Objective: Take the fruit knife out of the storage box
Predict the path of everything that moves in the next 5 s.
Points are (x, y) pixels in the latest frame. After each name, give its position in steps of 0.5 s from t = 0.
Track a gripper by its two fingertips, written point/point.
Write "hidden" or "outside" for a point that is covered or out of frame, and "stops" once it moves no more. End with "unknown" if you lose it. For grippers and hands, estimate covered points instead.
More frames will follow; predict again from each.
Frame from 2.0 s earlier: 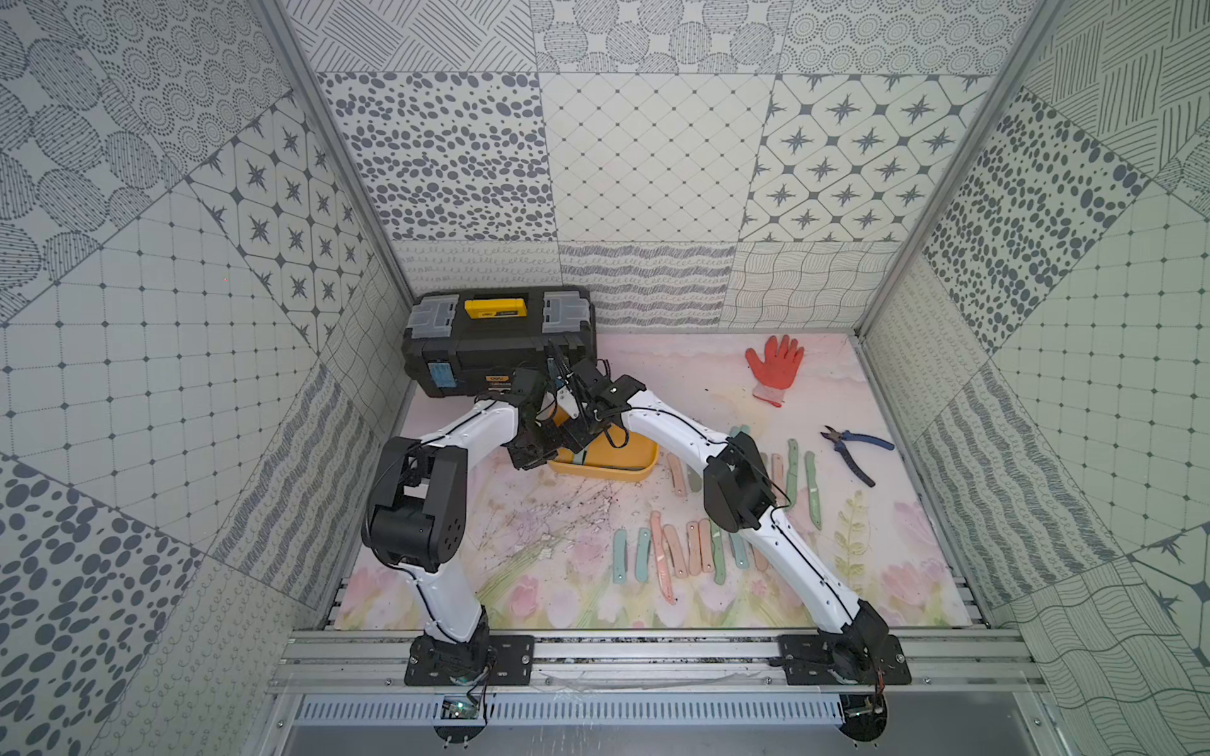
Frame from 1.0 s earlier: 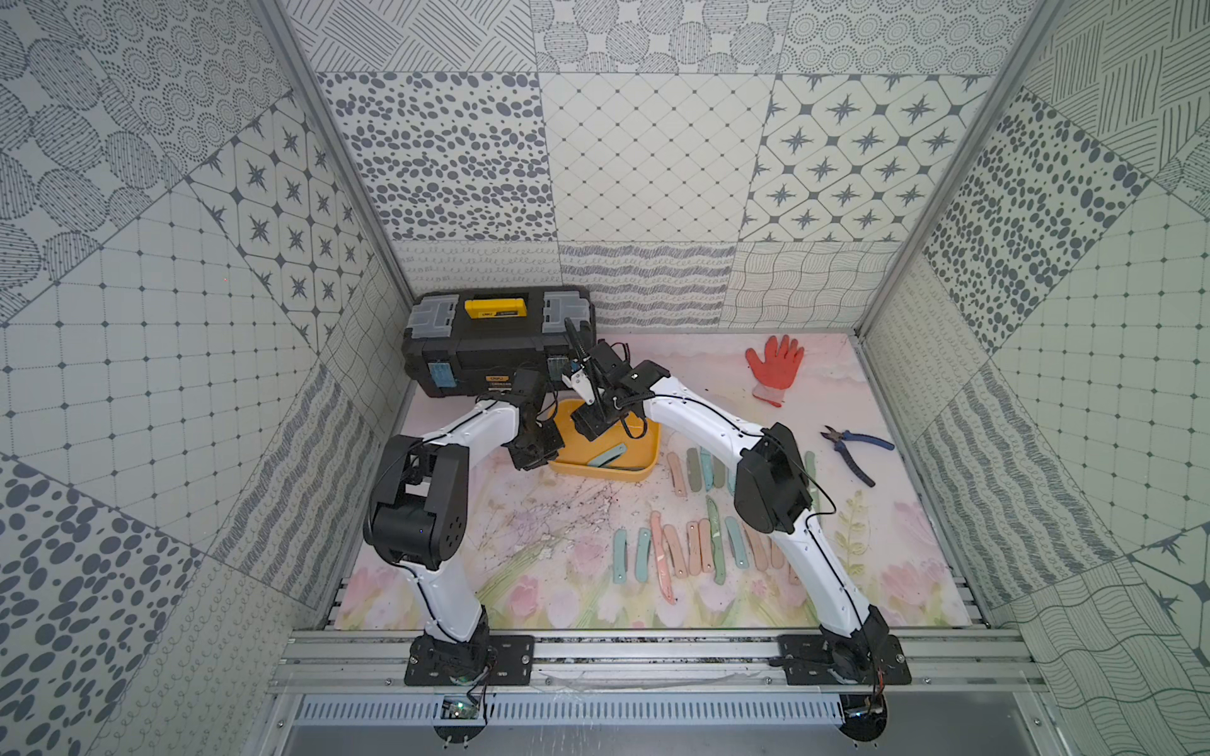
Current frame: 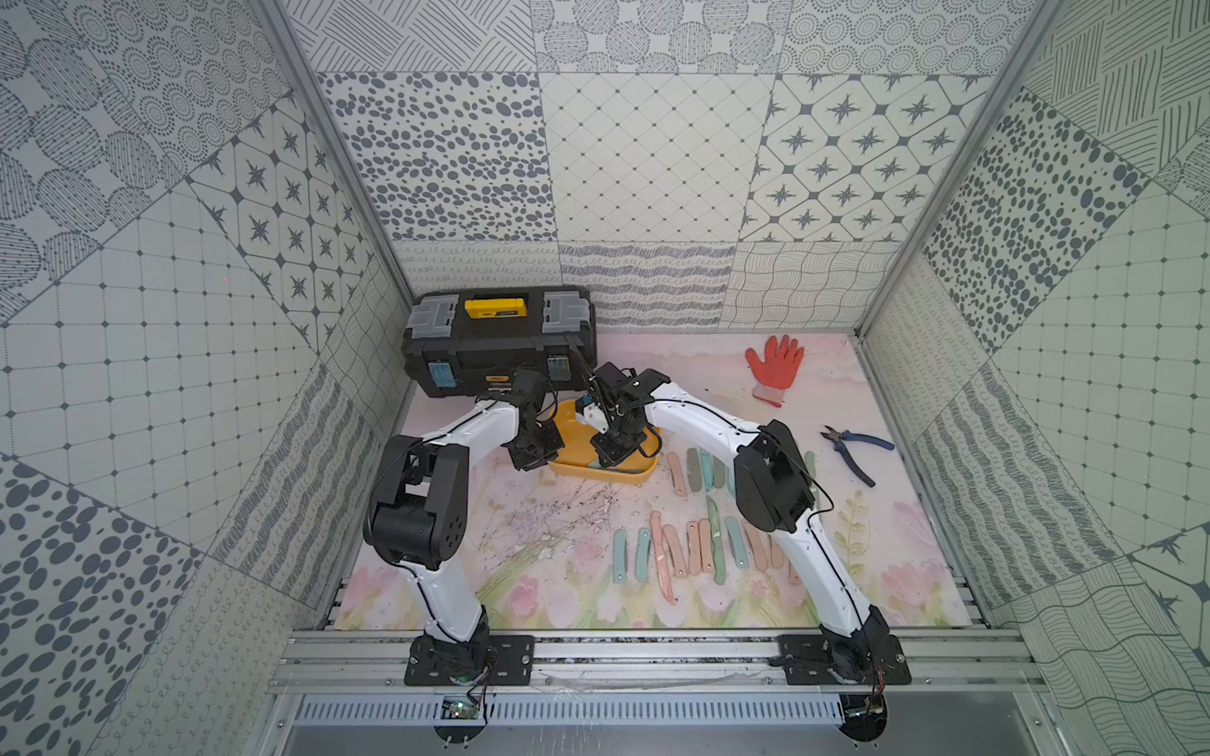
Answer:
light blue fruit knife: (607, 459) (603, 457) hidden hidden (601, 425) hidden hidden hidden hidden hidden hidden
robot's right gripper: (602, 465)/(607, 462) (600, 463)/(606, 459) (599, 469)/(604, 465) (594, 457)/(602, 453) (600, 443)/(610, 439) (588, 432)/(604, 419) (590, 440)/(607, 425) (597, 452)/(613, 437) (589, 437)/(611, 419) (586, 439)/(607, 421) (591, 455)/(611, 436)

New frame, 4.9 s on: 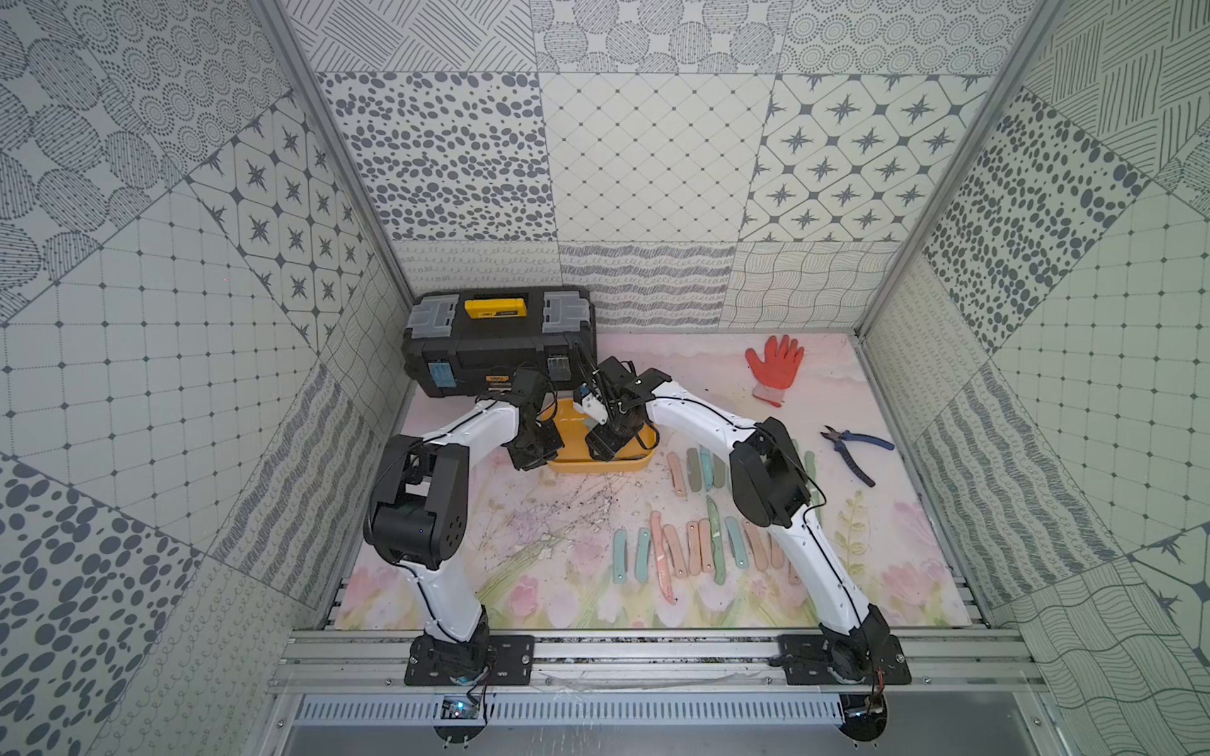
robot's left gripper: (549, 457)/(555, 455) (549, 458)/(555, 455) (549, 458)/(555, 455) (549, 458)/(555, 455) (549, 458)/(555, 455) (549, 458)/(555, 455) (549, 458)/(555, 455) (549, 457)/(554, 455) (543, 464)/(548, 461) (533, 475)/(538, 473) (529, 476)/(534, 474)
robot's right gripper: (593, 456)/(613, 438) (584, 435)/(607, 416) (596, 448)/(616, 430) (599, 449)/(617, 431) (596, 447)/(613, 430) (597, 443)/(606, 434) (597, 440)/(603, 433) (596, 427)/(602, 421) (605, 395)/(613, 390) (656, 420)/(666, 417) (657, 472)/(667, 470)

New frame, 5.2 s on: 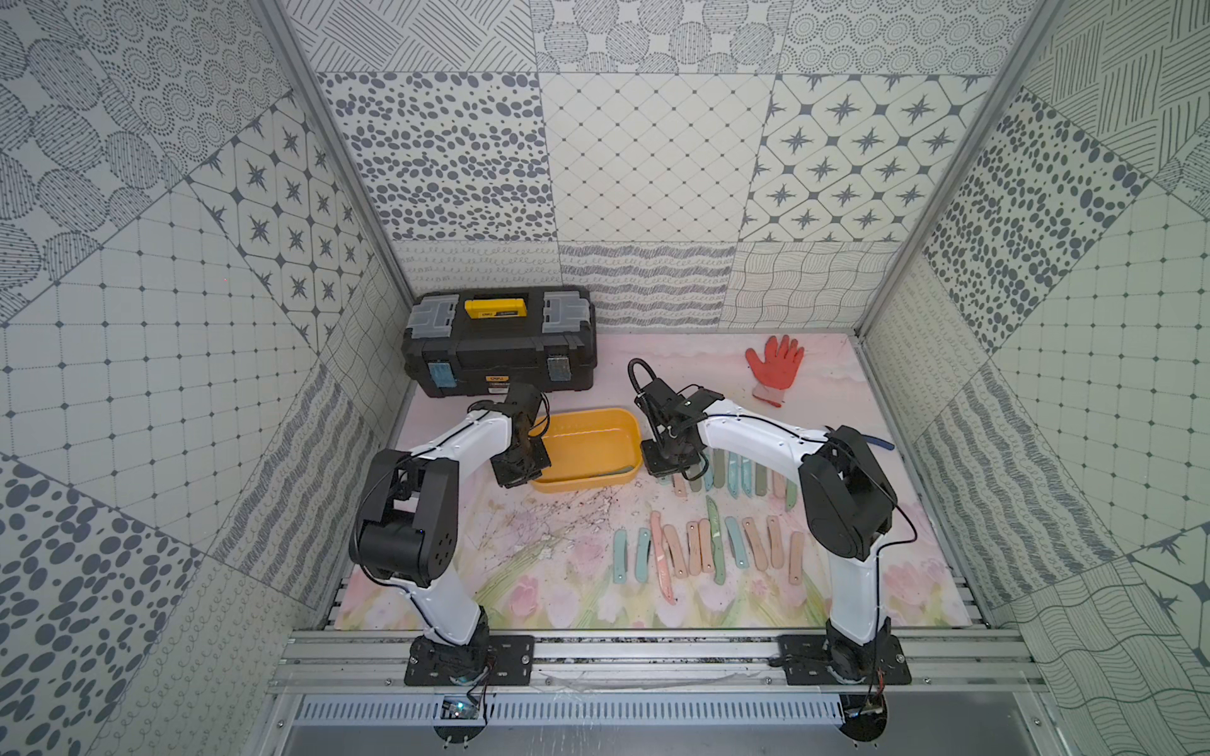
yellow storage box: (586, 448) (586, 448) (586, 448) (585, 446) (580, 442) (576, 435) (572, 427) (578, 428) (581, 436) (577, 433) (575, 410)
grey-green fruit knife: (613, 471) (613, 471) (613, 471) (611, 470) (607, 467) (596, 441) (584, 415) (585, 416) (595, 436) (592, 459) (605, 438)
robot's left gripper: (529, 477)/(534, 475) (529, 477)/(534, 475) (529, 478)/(535, 476) (529, 471)/(537, 468) (523, 461)/(530, 457) (508, 457)/(525, 450) (521, 446)/(522, 446) (531, 443)/(532, 443) (513, 447)/(514, 447) (515, 436)/(516, 436) (527, 416)/(528, 416)
robot's right gripper: (654, 471)/(664, 469) (653, 478)/(663, 477) (650, 481)/(665, 478) (645, 467)/(664, 463) (643, 464)/(664, 459) (640, 457)/(661, 450) (640, 455)/(662, 448) (648, 453)/(670, 446) (650, 438)/(673, 431) (626, 445)/(646, 432) (619, 435)/(639, 421)

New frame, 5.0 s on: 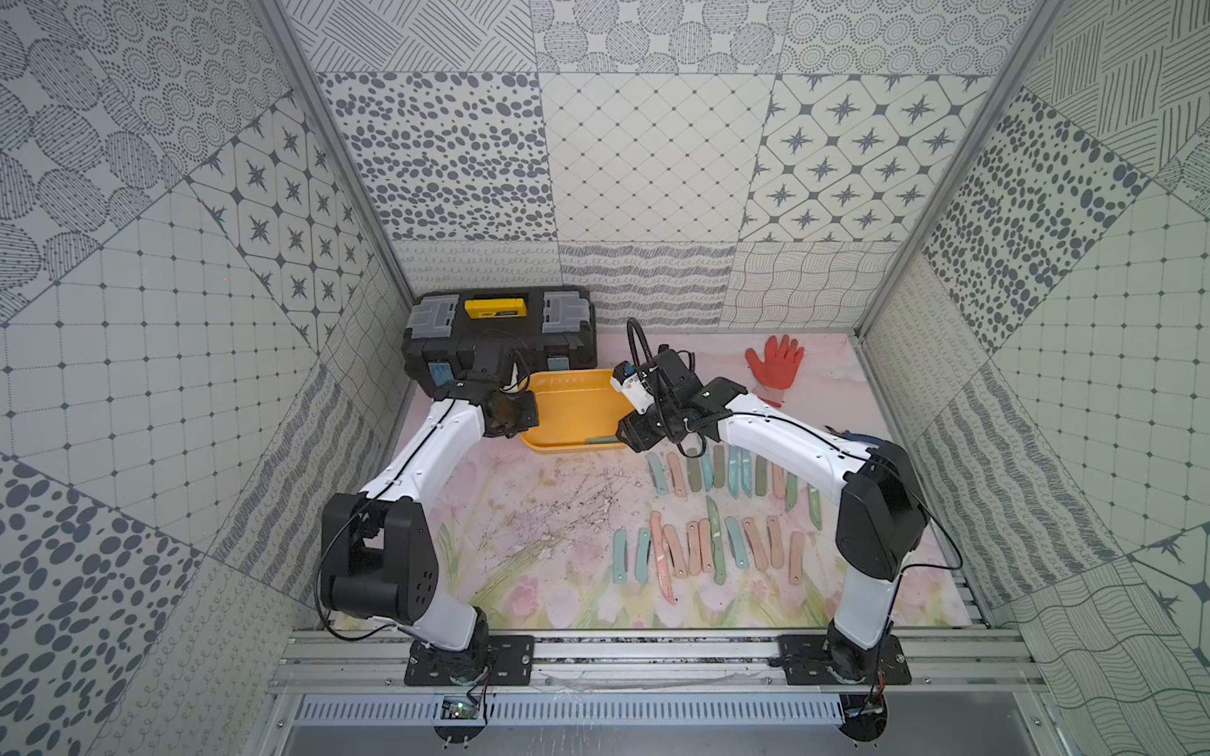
yellow storage box: (575, 410) (586, 454) (586, 463) (583, 463) (580, 463) (581, 450) (574, 450) stops
grey-green fruit knife: (605, 438) hidden hidden hidden (582, 448) (585, 433) (580, 436) (576, 439) (575, 440) hidden (582, 454)
robot's left gripper: (527, 416)/(528, 416) (535, 468)/(536, 467) (529, 491)/(530, 491) (516, 479)/(517, 479) (521, 471)/(522, 471) (528, 457)/(529, 457) (509, 461)/(522, 459) stops
robot's right gripper: (619, 435)/(639, 421) (619, 435)/(639, 420) (619, 433)/(640, 419) (618, 436)/(639, 421) (605, 439)/(623, 423) (592, 456)/(607, 438) (577, 446)/(592, 427) (573, 459)/(586, 439) (577, 465)/(591, 444) (560, 448)/(575, 425) (570, 458)/(584, 438)

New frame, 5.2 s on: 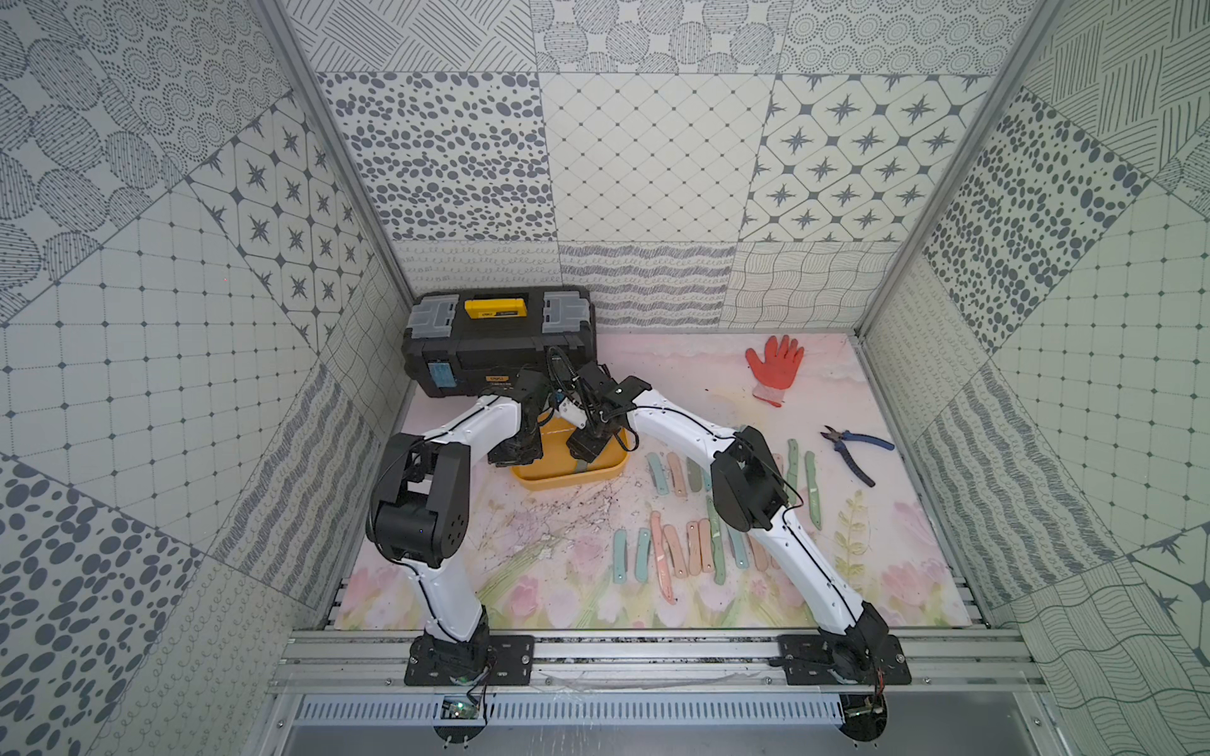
grey-green fruit knife: (582, 454) (586, 452) (586, 452) (586, 452) (586, 452) (591, 452) (599, 452) stops
robot's right gripper: (573, 456)/(588, 435) (575, 450)/(594, 431) (577, 440)/(599, 426) (575, 452)/(599, 442) (574, 460)/(596, 451) (593, 453)/(605, 448) (599, 457)/(612, 451) (592, 450)/(608, 442) (588, 453)/(607, 445) (597, 452)/(605, 448) (597, 441)/(604, 437)

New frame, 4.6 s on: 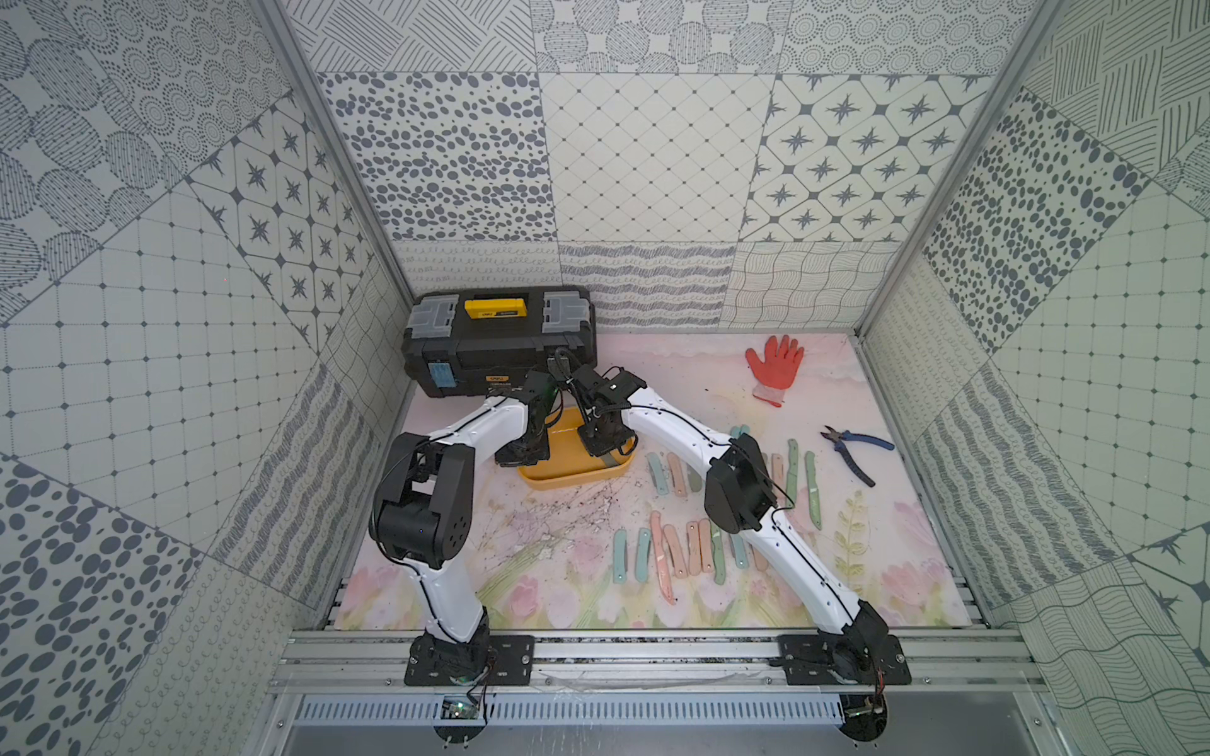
grey-green fruit knife: (607, 452) (608, 446) (616, 423) (632, 415) (644, 445) (646, 468) (643, 478) stops
robot's left gripper: (517, 458)/(523, 458) (517, 458)/(523, 458) (516, 459)/(523, 458) (515, 457)/(521, 457) (510, 462)/(516, 462) (498, 465)/(504, 466) stops
robot's right gripper: (596, 451)/(604, 447) (596, 438)/(604, 434) (601, 413)/(609, 410) (635, 393)/(645, 391) (648, 437)/(657, 435) (634, 458)/(643, 457) (633, 470)/(641, 468) (633, 473)/(641, 472) (627, 473)/(643, 471) stops

